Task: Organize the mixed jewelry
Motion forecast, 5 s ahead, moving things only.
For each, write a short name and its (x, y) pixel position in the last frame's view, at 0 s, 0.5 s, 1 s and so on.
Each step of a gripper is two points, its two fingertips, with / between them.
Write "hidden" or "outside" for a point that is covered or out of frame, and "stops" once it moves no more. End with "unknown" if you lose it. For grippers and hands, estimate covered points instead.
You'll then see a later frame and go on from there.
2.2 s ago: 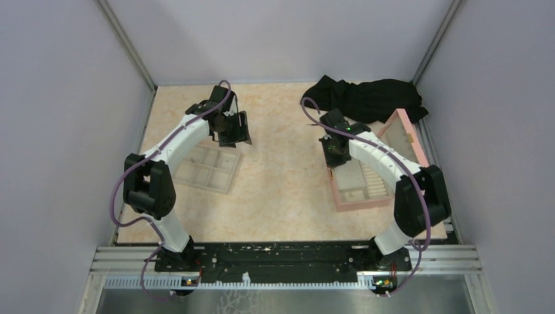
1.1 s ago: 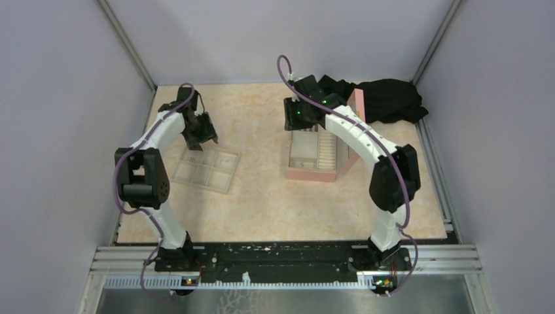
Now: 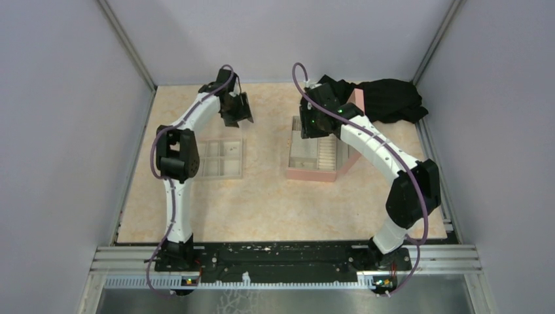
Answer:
beige compartment drawer tray: (212, 160) (212, 160) (217, 166) (229, 183) (238, 195) (238, 195) (238, 195) (243, 180) (256, 152) (262, 147) (264, 147)
robot's left gripper: (238, 126)/(251, 121) (194, 123)/(207, 116) (188, 139)/(200, 132) (189, 173)/(202, 165) (195, 179)/(212, 173) (207, 178)/(223, 178) (215, 179)/(225, 180) (223, 171)/(226, 171) (235, 152)/(237, 152) (243, 149)/(244, 149) (246, 147)/(246, 147)
robot's right gripper: (303, 135)/(312, 134) (303, 138)/(313, 138) (298, 138)/(307, 138) (298, 138)/(307, 137) (297, 139)/(306, 138) (297, 139)/(306, 138) (297, 139)/(306, 138) (298, 139)/(307, 138) (331, 109)/(341, 110) (369, 93)/(379, 97) (362, 101)/(372, 105)

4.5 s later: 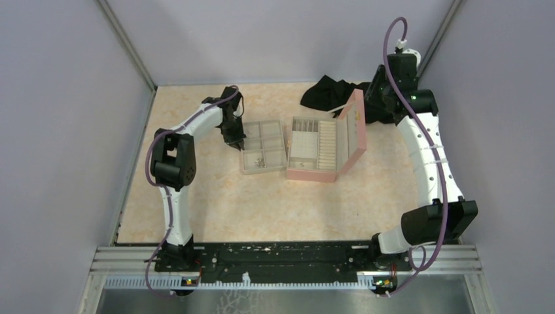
beige compartment drawer tray: (263, 147) (264, 147) (265, 147) (265, 147) (265, 146) (266, 146) (266, 150) (266, 151) (266, 150) (267, 149) (275, 150)
robot's left gripper: (243, 149)/(244, 149) (246, 147)/(246, 147) (245, 147)/(250, 146) (246, 147)/(246, 147) (248, 144)/(248, 144) (248, 145)/(248, 145) (249, 150)/(249, 150) (249, 150)/(249, 150) (249, 148)/(249, 148) (249, 149)/(249, 149) (259, 150)/(259, 150)
robot's right gripper: (369, 94)/(379, 98) (362, 102)/(372, 105) (361, 105)/(371, 109) (360, 107)/(370, 111) stops

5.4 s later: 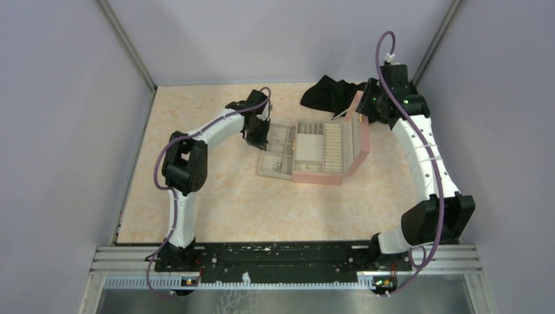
pink jewelry box with hinged lid: (330, 147) (338, 149) (338, 149) (338, 149) (339, 149) (341, 149) (342, 150) (338, 150) (331, 151) stops
beige compartment drawer tray: (284, 152) (294, 155) (302, 156) (311, 156) hidden hidden hidden hidden hidden hidden hidden
robot's left gripper: (266, 149)/(266, 149) (274, 151)/(280, 152) (255, 144)/(260, 144) (283, 148)/(288, 148) (294, 149)/(298, 149) (277, 148)/(281, 148) (300, 149)/(305, 149) (280, 144)/(285, 144) (248, 135)/(254, 134) (248, 137)/(254, 136) (243, 137)/(249, 136)
robot's right gripper: (359, 108)/(370, 112) (379, 103)/(390, 109) (384, 96)/(396, 103) (382, 102)/(394, 109) (384, 103)/(396, 110) (383, 105)/(394, 112) (383, 105)/(394, 112) (395, 126)/(399, 131) (337, 124)/(342, 127) (313, 124)/(316, 125) (311, 127)/(316, 128)

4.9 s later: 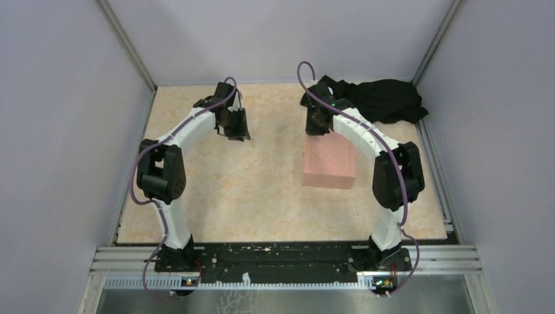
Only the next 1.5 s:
robot's left gripper: (244, 139)/(250, 138) (238, 113)/(244, 112) (235, 117)/(241, 116) (233, 107)/(240, 106)
robot's right gripper: (310, 133)/(312, 133) (333, 76)/(343, 77) (305, 140)/(310, 141) (318, 80)/(339, 83)

